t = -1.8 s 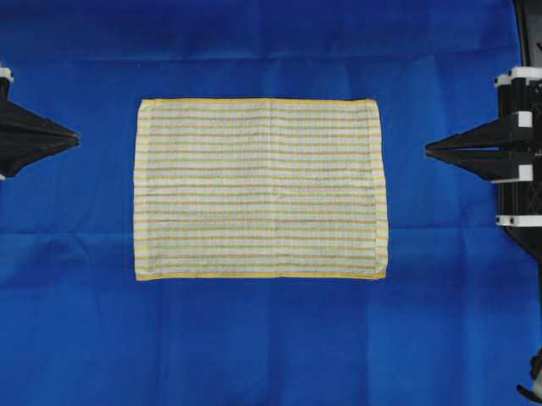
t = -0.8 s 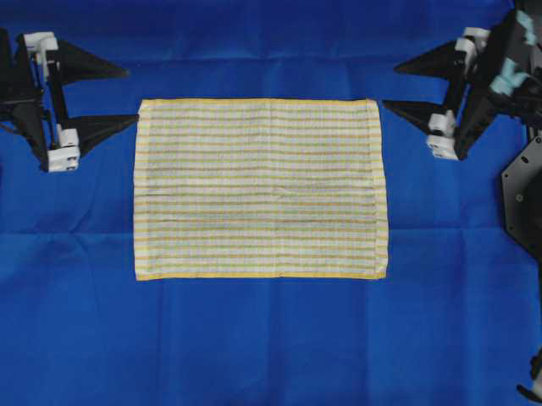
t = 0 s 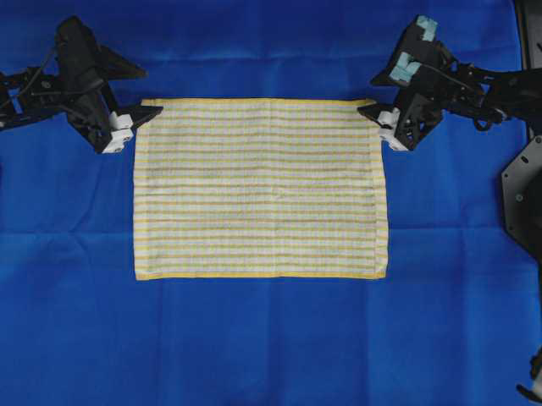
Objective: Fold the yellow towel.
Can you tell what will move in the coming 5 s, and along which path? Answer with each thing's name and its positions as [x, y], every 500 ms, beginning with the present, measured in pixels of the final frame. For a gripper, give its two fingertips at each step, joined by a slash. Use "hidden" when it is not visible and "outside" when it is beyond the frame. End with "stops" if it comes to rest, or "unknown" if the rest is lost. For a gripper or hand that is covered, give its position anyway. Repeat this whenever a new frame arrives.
yellow checked towel: [261, 189] [261, 184] [260, 178] [260, 180] [260, 199] [259, 216] [259, 221] stops
robot's left gripper: [142, 73]/[161, 112] [149, 97]/[151, 101] [147, 91]/[149, 95] [145, 87]/[147, 92] [141, 145]/[142, 150] [139, 220]/[138, 226] [139, 235]/[138, 240] [138, 226]/[136, 250] [140, 187]/[140, 227] [145, 160]/[148, 197] [141, 163]/[145, 197]
robot's right gripper: [359, 111]/[379, 80] [365, 102]/[369, 96] [365, 92]/[369, 86] [372, 91]/[376, 85] [379, 143]/[382, 137] [382, 207]/[383, 199] [377, 231]/[378, 223] [373, 251]/[374, 237] [365, 246]/[367, 197] [360, 191]/[374, 150] [366, 197]/[379, 162]

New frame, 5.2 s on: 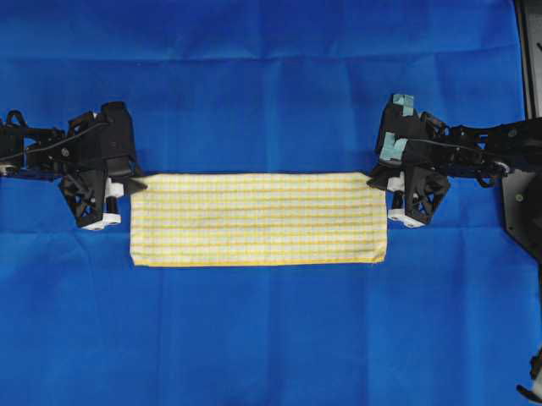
yellow checked towel: [258, 219] [258, 205] [258, 175] [256, 166] [268, 145] [291, 139] [317, 137] [337, 137] [323, 142] [290, 167] [279, 169]
robot's left gripper: [140, 176]/[141, 187] [140, 176]/[141, 181] [135, 159]/[136, 165] [141, 176]/[141, 182] [191, 229]/[191, 235] [286, 258]/[285, 264] [340, 267]/[339, 274] [362, 272]/[361, 279] [330, 268]/[330, 274] [266, 277]/[265, 283] [265, 263]/[260, 292]
robot's right gripper: [371, 185]/[375, 174] [369, 178]/[372, 172] [382, 165]/[383, 158] [366, 127]/[368, 120] [337, 48]/[341, 43] [322, 9]/[326, 4] [326, 4]/outside [345, 6]/[349, 1] [320, 19]/[324, 14] [264, 38]/[267, 33] [257, 47]/[264, 35]

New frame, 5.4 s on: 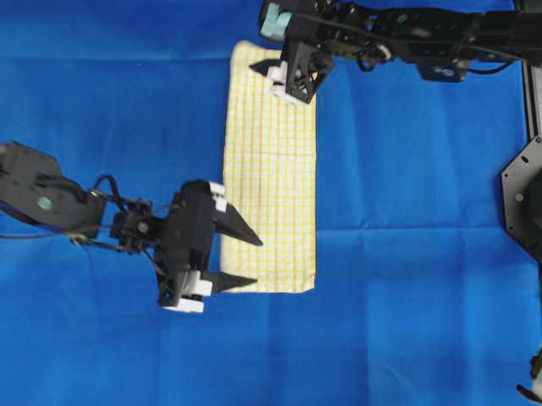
yellow checked towel: [269, 171] [269, 171] [269, 171] [269, 171] [270, 170] [271, 167] [272, 166] [271, 163] [272, 163] [272, 190] [272, 209]
robot's left gripper: [262, 241]/[256, 282] [252, 147]/[253, 190] [223, 104]/[231, 153] [224, 69]/[238, 114] [230, 33]/[248, 71] [228, 37]/[245, 68] [234, 53]/[237, 57] [235, 38]/[238, 43] [234, 48]/[237, 53] [229, 124]/[230, 130] [229, 217]/[229, 223]
robot's right gripper: [248, 65]/[265, 27] [291, 82]/[306, 38] [336, 119]/[349, 74] [320, 89]/[338, 49] [306, 68]/[327, 37] [299, 64]/[321, 38] [304, 53]/[309, 48] [304, 44]/[308, 39] [311, 50]/[315, 44] [322, 115]/[325, 109] [324, 198]/[325, 190]

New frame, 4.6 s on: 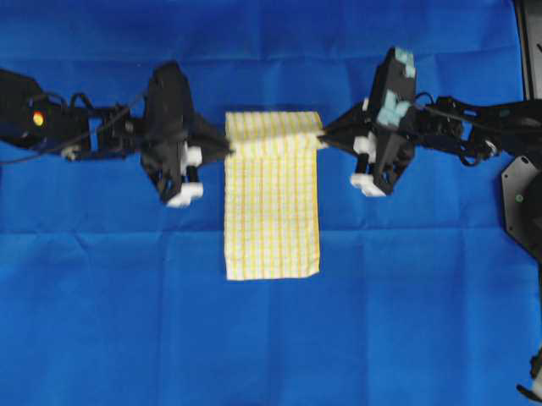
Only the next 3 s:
yellow checked towel: [272, 195] [272, 212] [272, 215] stops
robot's left gripper: [229, 144]/[231, 149] [229, 226]/[229, 232] [223, 238]/[223, 244] [226, 248]/[225, 254] [228, 228]/[225, 266] [194, 212]/[187, 254] [120, 179]/[111, 224]
robot's right gripper: [324, 134]/[327, 127] [324, 206]/[325, 198] [316, 230]/[317, 222] [317, 243]/[318, 235] [310, 266]/[313, 224] [347, 269]/[340, 213] [421, 229]/[411, 171]

